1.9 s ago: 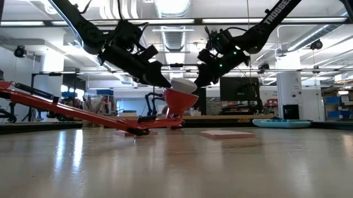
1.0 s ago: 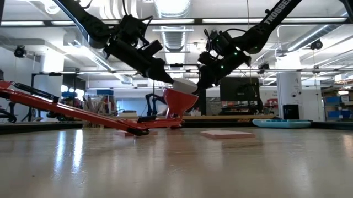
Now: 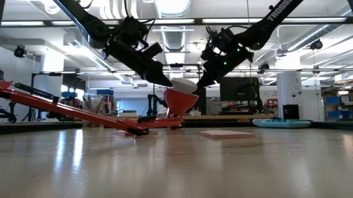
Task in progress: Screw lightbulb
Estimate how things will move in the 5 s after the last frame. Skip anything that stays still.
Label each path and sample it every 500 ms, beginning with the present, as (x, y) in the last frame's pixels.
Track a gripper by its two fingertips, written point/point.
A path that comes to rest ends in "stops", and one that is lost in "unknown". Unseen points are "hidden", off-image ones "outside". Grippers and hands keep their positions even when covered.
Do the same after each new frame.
right gripper: (197, 86)/(196, 88) (196, 91)/(197, 92) (198, 92)/(197, 93) (197, 92)/(199, 93) (198, 92)/(201, 93) (202, 91)/(203, 92) (204, 89)/(203, 90) (200, 84)/(200, 86) (201, 83)/(200, 83) (201, 84)/(201, 83) (203, 87)/(200, 89)

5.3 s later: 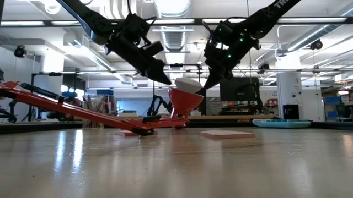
white light bulb: (188, 87) (185, 88) (184, 88) (184, 88) (183, 88) (183, 88) (183, 88) (183, 88) (180, 89) stops
left gripper: (172, 84)/(169, 85) (169, 85)/(167, 86) (170, 84)/(168, 85) (171, 82)/(168, 83) (166, 81)/(164, 82) (165, 70)/(164, 72) (168, 64)/(165, 66) (174, 80)/(171, 81) (168, 86)/(165, 86) stops
right gripper: (204, 89)/(199, 93) (203, 89)/(201, 91) (201, 87)/(200, 90) (199, 86)/(198, 89) (201, 84)/(201, 84) (200, 80)/(201, 81) (201, 74)/(202, 75) (197, 86)/(195, 91) (200, 88)/(199, 90) (195, 87)/(195, 88) (192, 87)/(191, 91)

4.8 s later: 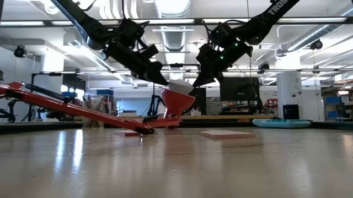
red desk lamp: (107, 112) (106, 112) (106, 112) (107, 112) (107, 112) (107, 112) (100, 112) stops
left gripper: (168, 84)/(166, 85) (168, 84)/(166, 85) (169, 82)/(166, 83) (169, 79)/(166, 80) (165, 79)/(163, 80) (169, 89)/(167, 87) (163, 85)/(162, 85) (164, 85)/(163, 85) (163, 84)/(161, 83) (161, 83)/(160, 82) (160, 81)/(159, 81)
right gripper: (192, 86)/(194, 87) (192, 87)/(190, 93) (193, 86)/(192, 90) (193, 86)/(194, 87) (190, 87)/(191, 88) (189, 94)/(190, 93) (193, 95)/(190, 91) (188, 87)/(189, 89) (189, 89)/(190, 91) (189, 91)/(192, 92) (190, 93)/(193, 94)

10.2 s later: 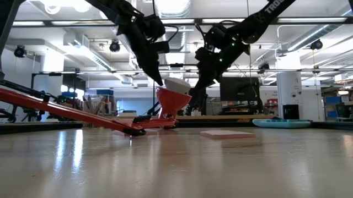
white light bulb: (176, 87) (176, 87) (179, 86) (178, 86) (181, 86) (183, 85) (184, 85) (186, 85) (188, 84) stops
left gripper: (162, 85)/(161, 85) (164, 78)/(163, 79) (164, 81)/(163, 81) (167, 81)/(165, 81) (167, 81)/(165, 81) (168, 80)/(166, 80) (169, 81)/(167, 81) (168, 82)/(167, 82) (172, 79)/(170, 79) (172, 78)/(170, 78) (175, 78)/(174, 78)
right gripper: (190, 94)/(189, 92) (187, 89)/(188, 90) (190, 93)/(191, 93) (187, 91)/(188, 92) (191, 92)/(192, 93) (193, 93)/(194, 93) (196, 93)/(193, 92) (200, 93)/(195, 91) (202, 90)/(197, 91) (204, 91)/(198, 91) (204, 86)/(204, 86)

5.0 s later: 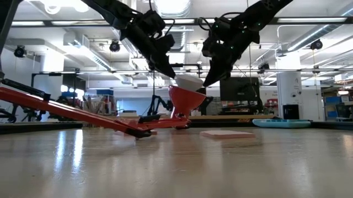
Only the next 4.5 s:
right gripper: (204, 86)/(204, 86) (208, 86)/(208, 87) (207, 86)/(207, 87) (205, 86)/(206, 87) (205, 85)/(206, 86) (208, 84)/(209, 85) (207, 87)/(208, 87) (210, 89)/(211, 89) (210, 91)/(211, 90) (210, 85)/(211, 85)

